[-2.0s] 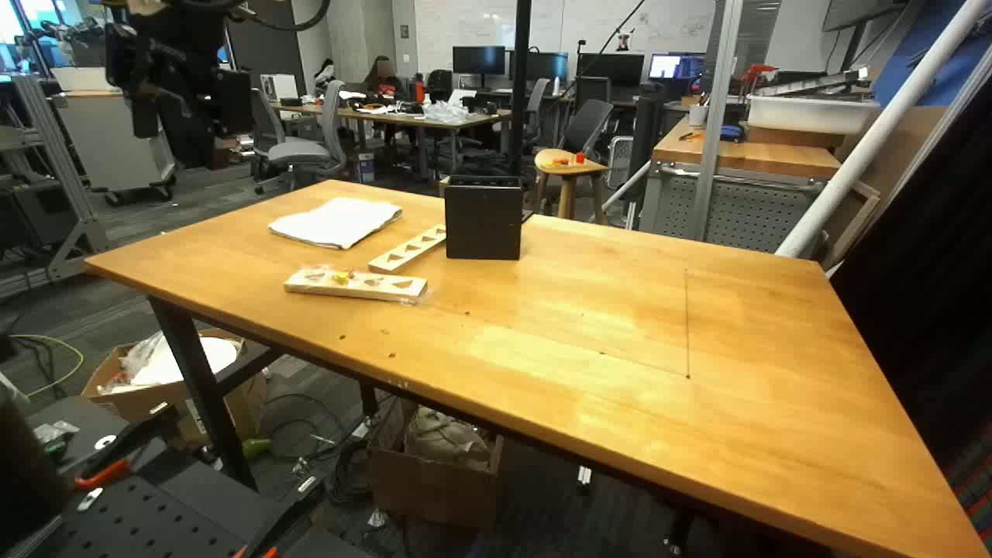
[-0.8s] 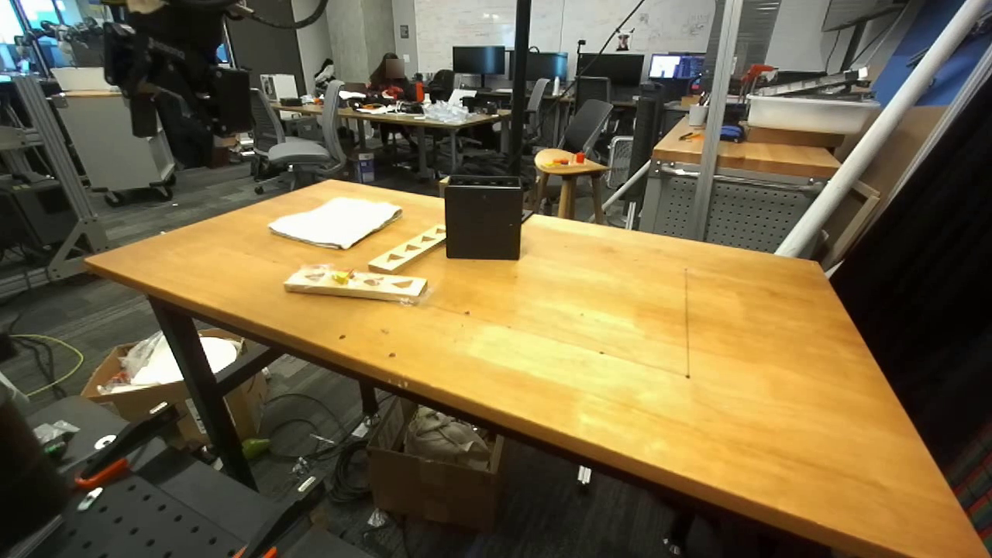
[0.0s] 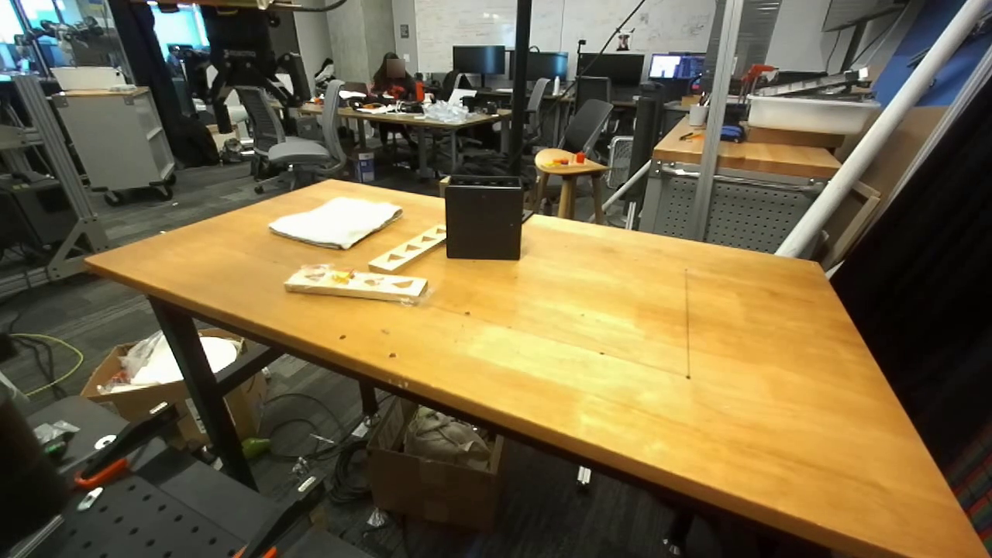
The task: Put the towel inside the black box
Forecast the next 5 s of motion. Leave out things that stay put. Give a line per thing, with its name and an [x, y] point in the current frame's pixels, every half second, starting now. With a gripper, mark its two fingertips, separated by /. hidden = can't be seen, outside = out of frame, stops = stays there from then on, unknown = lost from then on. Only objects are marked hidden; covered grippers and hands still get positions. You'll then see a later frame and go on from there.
white towel: [335, 222] [335, 222] [335, 222] [335, 222] [335, 222] [335, 223] [338, 218] [346, 194] [374, 170] [418, 146] [459, 139]
gripper: [290, 135]/[229, 134] [341, 119]/[289, 125] [345, 136]/[298, 140] [353, 175]/[309, 178] [362, 219]/[320, 222] [357, 232]/[326, 234] [346, 222]/[338, 223] [346, 193]/[339, 194] [367, 158]/[360, 159] [419, 135]/[411, 135] [465, 126]/[457, 127]

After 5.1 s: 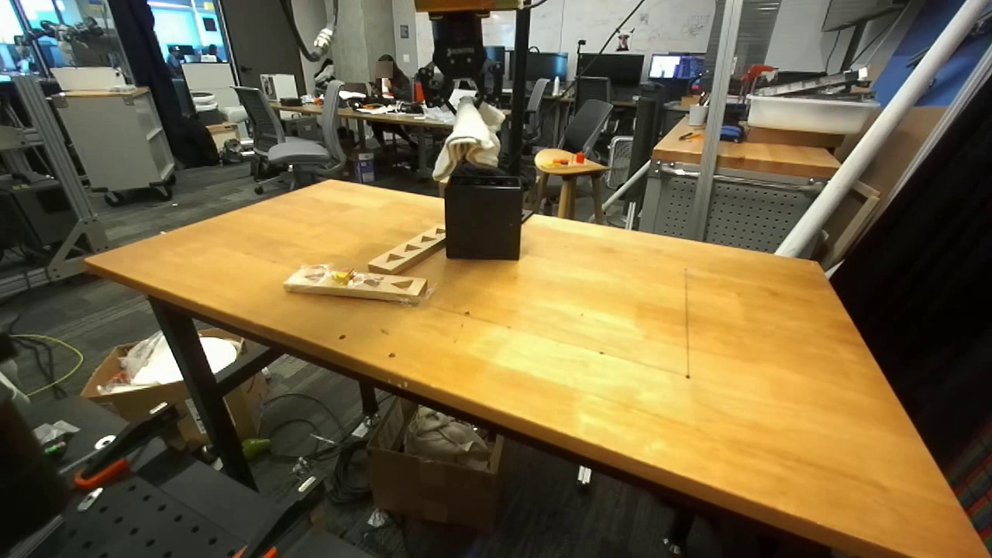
white towel: [470, 139] [470, 160] [470, 183] [471, 184] [467, 183] stops
gripper: [472, 129]/[463, 130] [478, 153]/[469, 154] [483, 183]/[475, 183] [482, 198]/[474, 197] [470, 207]/[462, 206] [461, 208]/[454, 205] [475, 180]/[459, 176] [488, 142]/[446, 137] [466, 148]/[450, 146] [458, 151]/[458, 151] [466, 164]/[465, 164]

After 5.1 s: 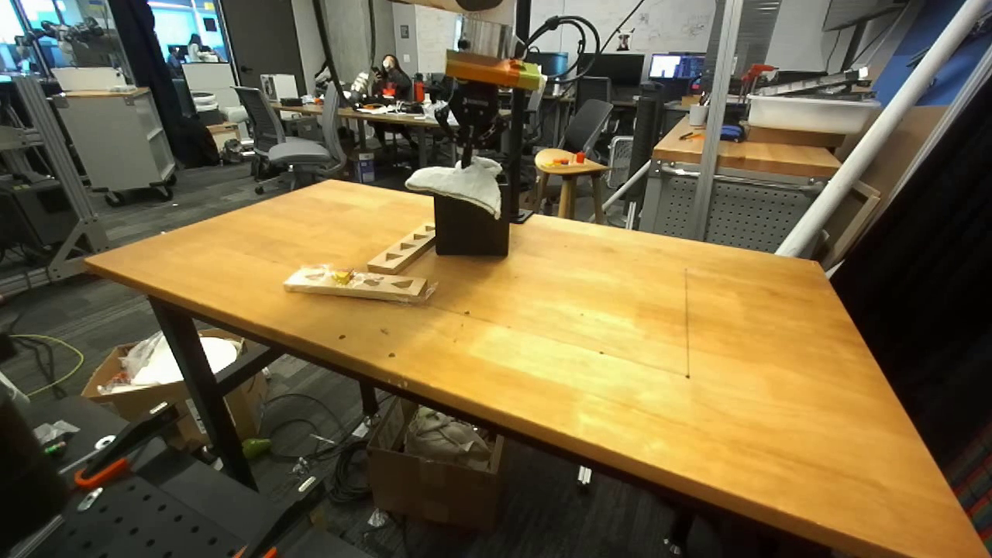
white towel: [462, 183] [460, 183] [456, 184] [448, 187] stops
gripper: [467, 170]/[466, 170] [465, 192]/[465, 192] [441, 226]/[441, 226] [438, 221]/[437, 221] [452, 167]/[452, 167] [428, 136]/[427, 136] [394, 152]/[394, 152] [393, 177]/[392, 177] [403, 179]/[403, 179] [411, 172]/[411, 172] [427, 174]/[427, 174]

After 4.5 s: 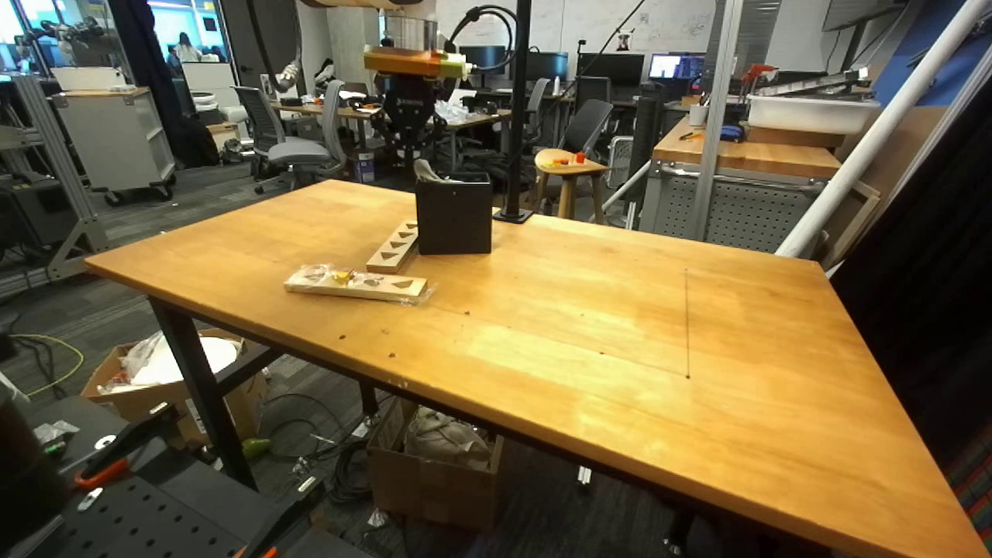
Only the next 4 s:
gripper: [411, 173]/[410, 173] [426, 173]/[426, 173] [433, 184]/[432, 184] [436, 195]/[435, 195] [432, 204]/[432, 204] [425, 209]/[425, 209] [423, 182]/[423, 182] [417, 146]/[412, 145] [420, 144]/[405, 141]

